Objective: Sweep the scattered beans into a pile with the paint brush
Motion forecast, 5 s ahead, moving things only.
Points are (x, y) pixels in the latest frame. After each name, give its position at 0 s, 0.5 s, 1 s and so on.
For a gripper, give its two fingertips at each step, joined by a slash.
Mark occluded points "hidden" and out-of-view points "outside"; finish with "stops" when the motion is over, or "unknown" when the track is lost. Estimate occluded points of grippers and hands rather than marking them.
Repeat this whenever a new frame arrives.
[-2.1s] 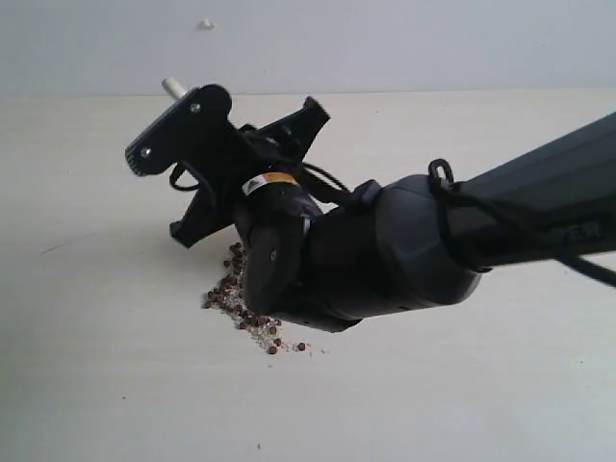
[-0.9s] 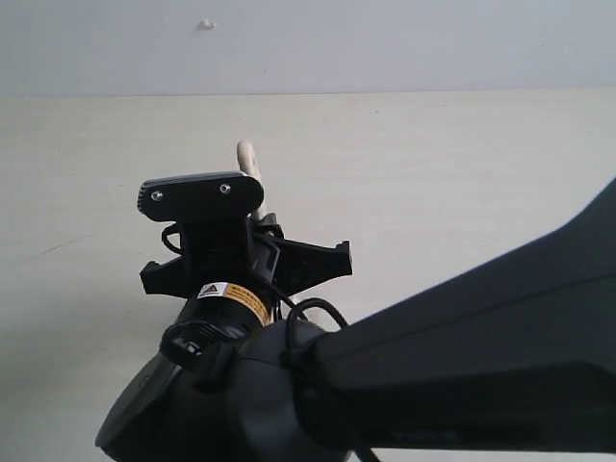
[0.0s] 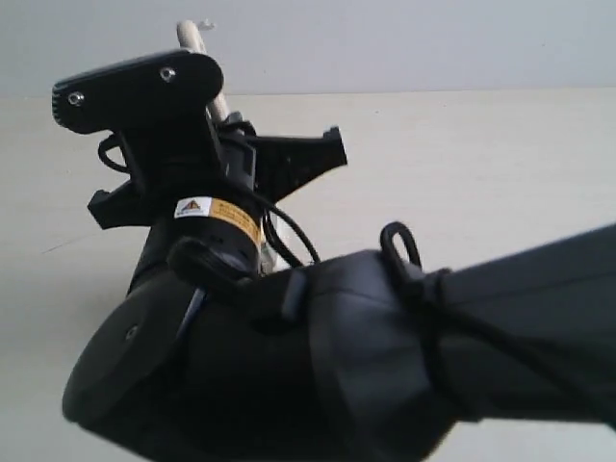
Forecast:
wooden paint brush: (241, 207) (179, 141) (213, 203) (218, 239) (228, 238) (283, 240) (337, 242) (244, 251) (235, 274) (226, 297) (218, 272)
robot's right gripper: (226, 123)/(240, 119) (147, 121)/(151, 109) (189, 191)/(188, 180) (191, 233)/(190, 223) (189, 209)/(188, 199) (228, 130)/(232, 122) (413, 130)/(423, 127) (187, 167)/(191, 163) (207, 269)/(210, 263) (195, 245)/(198, 240) (188, 222)/(191, 217)

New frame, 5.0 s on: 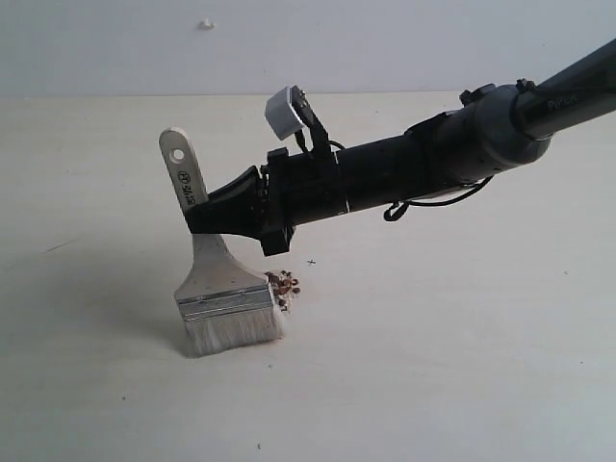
wooden paint brush: (218, 272) (227, 232) (295, 200) (443, 296) (412, 358) (398, 360) (399, 346) (409, 320) (411, 315) stops
robot's right gripper: (188, 222)/(191, 217) (173, 167)/(177, 163) (276, 97)/(285, 97) (392, 228)/(403, 228) (371, 270)/(381, 271) (368, 279)/(377, 281) (371, 262)/(380, 265) (366, 228)/(398, 235) (480, 103)/(480, 103) (591, 6)/(591, 6) outside

